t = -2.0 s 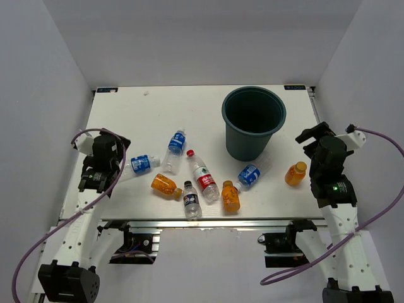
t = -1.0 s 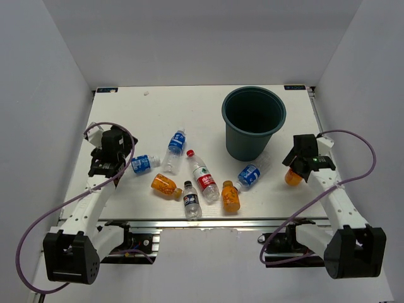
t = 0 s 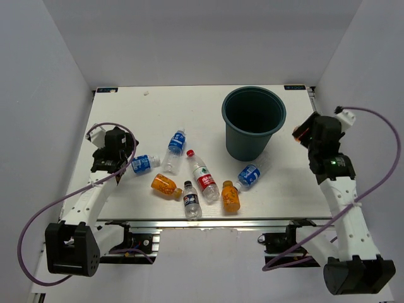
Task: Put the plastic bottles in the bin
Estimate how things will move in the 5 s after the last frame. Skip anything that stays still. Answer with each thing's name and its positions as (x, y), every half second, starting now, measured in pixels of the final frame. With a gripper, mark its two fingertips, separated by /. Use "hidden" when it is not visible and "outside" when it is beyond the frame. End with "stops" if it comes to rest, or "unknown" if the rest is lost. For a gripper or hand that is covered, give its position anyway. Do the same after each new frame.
orange juice bottle: (305, 132) (275, 104) (250, 131) hidden (249, 132) (244, 130) hidden (244, 130) (246, 130) stops
blue-label water bottle: (136, 167) (136, 167) (136, 167) (136, 167) (135, 166) (135, 142) (175, 132) (194, 122) (221, 95) (251, 91) (243, 113)
robot's left gripper: (117, 156)/(130, 140) (117, 163)/(128, 146) (119, 172)/(127, 153) (124, 180)/(131, 161) (125, 175)/(129, 161) (121, 140)/(128, 127) (181, 129)/(191, 127) (190, 120)/(198, 122) (229, 87)/(235, 90) (252, 74)/(260, 76) (243, 79)/(257, 83)
robot's right gripper: (301, 128)/(315, 138) (248, 103)/(262, 105) (243, 102)/(263, 103) (269, 104)/(290, 109) (265, 120)/(286, 123) (239, 131)/(257, 124) (195, 154)/(208, 141) (197, 154)/(210, 143) (228, 159)/(245, 151) (239, 168)/(257, 164) (248, 166)/(268, 168)

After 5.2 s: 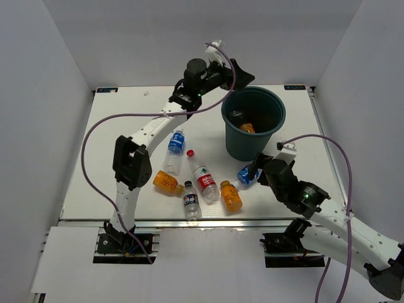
blue-label water bottle: (252, 171) (250, 170) (251, 171) (260, 171) (284, 152) (287, 104) (246, 112) (246, 123) stops
blue-label water bottle: (175, 151) (175, 151) (175, 151) (175, 151) (175, 151) (175, 151) (175, 151) (175, 150) (175, 149) (190, 132) (226, 92)
robot's left gripper: (237, 72)/(252, 75) (151, 107)/(168, 99) (126, 135)/(143, 122) (121, 139)/(137, 124) (124, 138)/(141, 124) (142, 139)/(160, 131) (155, 140)/(173, 137) (163, 148)/(180, 146) (167, 150)/(183, 149) (166, 144)/(179, 142) (194, 73)/(208, 74)
robot's right gripper: (249, 166)/(269, 170) (249, 166)/(267, 174) (240, 165)/(257, 174) (243, 169)/(257, 178) (277, 163)/(287, 174) (269, 93)/(287, 98) (241, 95)/(264, 96) (263, 95)/(287, 102) (291, 131)/(310, 144) (290, 145)/(308, 157) (294, 150)/(312, 163)

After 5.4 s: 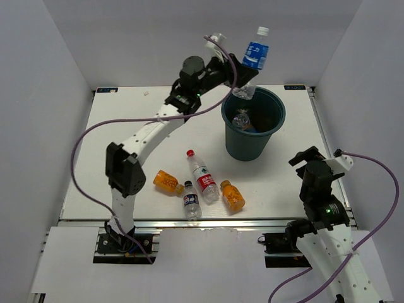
blue-label water bottle: (245, 124) (242, 124) (244, 125) (247, 127) (246, 127) (246, 127) (246, 127) (246, 127) (250, 129) stops
blue-label water bottle: (252, 64) (264, 94) (266, 110) (266, 121) stops
orange juice bottle: (232, 196) (232, 196) (232, 196) (232, 196) (232, 196) (233, 194) (223, 149) (243, 110) (251, 110) (247, 116) (247, 116)
robot's left gripper: (248, 68)/(258, 72) (263, 100)/(274, 104) (260, 90)/(277, 97) (222, 68)/(245, 72) (143, 141)/(162, 131) (132, 163)/(148, 149) (133, 167)/(150, 153) (140, 175)/(156, 163) (149, 179)/(165, 168) (157, 190)/(172, 178) (155, 187)/(166, 178)
robot's right gripper: (299, 153)/(316, 167) (293, 156)/(310, 169) (283, 153)/(301, 162) (254, 162)/(270, 161) (224, 194)/(241, 187) (228, 199)/(241, 194) (216, 173)/(230, 166) (239, 104)/(256, 104) (247, 104)/(268, 106) (261, 99)/(282, 102) (273, 115)/(292, 122)

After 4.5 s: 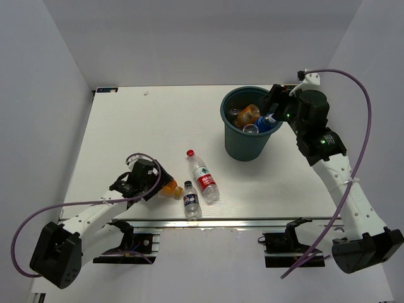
orange juice bottle: (168, 186) (162, 187) (165, 131) (216, 93) (248, 101) (250, 114) stops
red-label water bottle: (203, 177) (203, 177) (203, 177) (203, 177) (203, 177) (203, 177) (203, 177) (203, 177) (205, 168) (225, 90) (236, 96)
robot's left gripper: (157, 190)/(172, 178) (155, 187)/(166, 178) (156, 129)/(168, 121) (220, 77)/(235, 78) (240, 89)/(258, 93) (211, 86)/(231, 88) (142, 150)/(159, 139) (131, 177)/(147, 163) (130, 177)/(146, 163) (132, 177)/(148, 163) (134, 176)/(150, 163)
robot's right gripper: (261, 99)/(282, 102) (273, 115)/(292, 122) (292, 124)/(310, 135) (290, 150)/(306, 163) (289, 149)/(306, 160) (259, 153)/(275, 150) (208, 183)/(222, 171) (192, 173)/(208, 164) (197, 167)/(207, 162) (216, 89)/(230, 83) (227, 92)/(238, 87)

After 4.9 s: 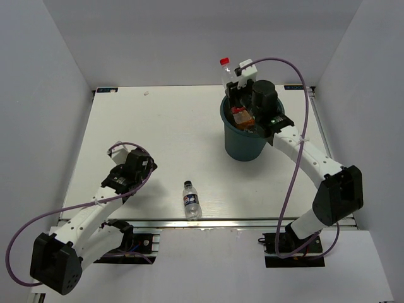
red-label water bottle: (235, 95) (238, 104) (239, 107) (237, 111) stops
small black-capped Pepsi bottle: (191, 201) (191, 201) (191, 201) (191, 201) (191, 202) (199, 188) (238, 125) (262, 104) (265, 112) (263, 115) (260, 117)
robot's left gripper: (134, 176)/(150, 163) (134, 177)/(150, 163) (138, 175)/(154, 162) (155, 174)/(172, 165) (178, 195)/(196, 194) (189, 197)/(202, 197) (233, 107)/(247, 112) (264, 91)/(275, 102) (263, 98)/(276, 113) (261, 103)/(275, 120) (258, 61)/(280, 75)
robot's right gripper: (227, 90)/(239, 85) (230, 104)/(241, 100) (228, 99)/(247, 93) (242, 84)/(265, 81) (312, 129)/(330, 145) (305, 145)/(321, 160) (300, 150)/(317, 164) (301, 150)/(318, 164) (300, 150)/(318, 164) (299, 150)/(317, 164) (297, 147)/(315, 160)

